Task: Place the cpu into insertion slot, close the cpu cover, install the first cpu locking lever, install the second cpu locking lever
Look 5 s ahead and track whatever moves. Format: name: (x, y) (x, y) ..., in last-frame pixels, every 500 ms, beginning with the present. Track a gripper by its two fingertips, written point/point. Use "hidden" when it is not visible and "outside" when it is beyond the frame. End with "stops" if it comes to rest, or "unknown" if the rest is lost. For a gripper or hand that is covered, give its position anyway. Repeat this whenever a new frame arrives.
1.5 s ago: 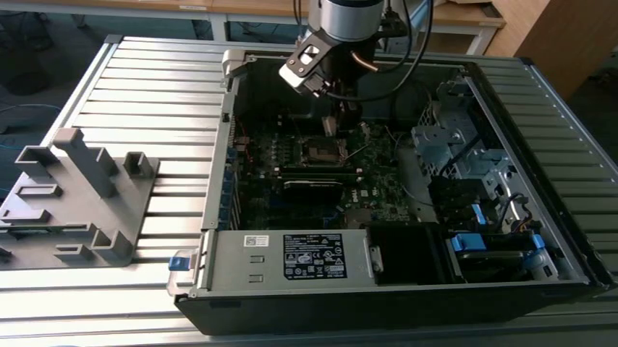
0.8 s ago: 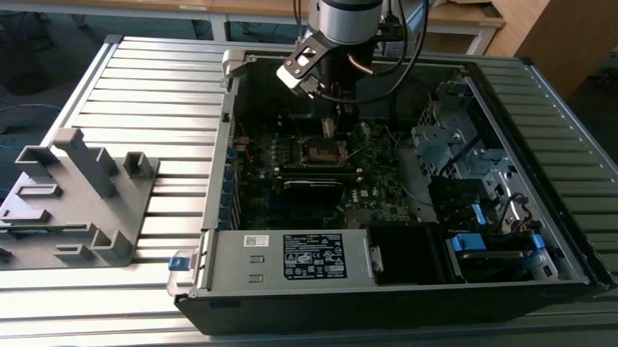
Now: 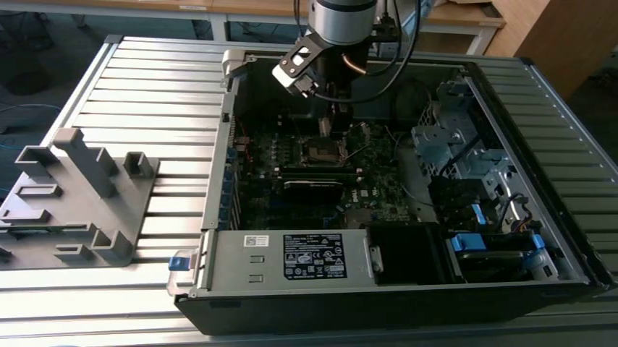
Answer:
square silver CPU: (331, 126) (329, 129) (327, 132) (326, 136) (325, 138) (324, 139) stops
gripper: (335, 140)/(333, 121) (333, 142)/(331, 124) (331, 145)/(329, 127) (330, 149)/(328, 131) (329, 152)/(327, 133) (327, 153)/(325, 135) (326, 156)/(325, 138) stops

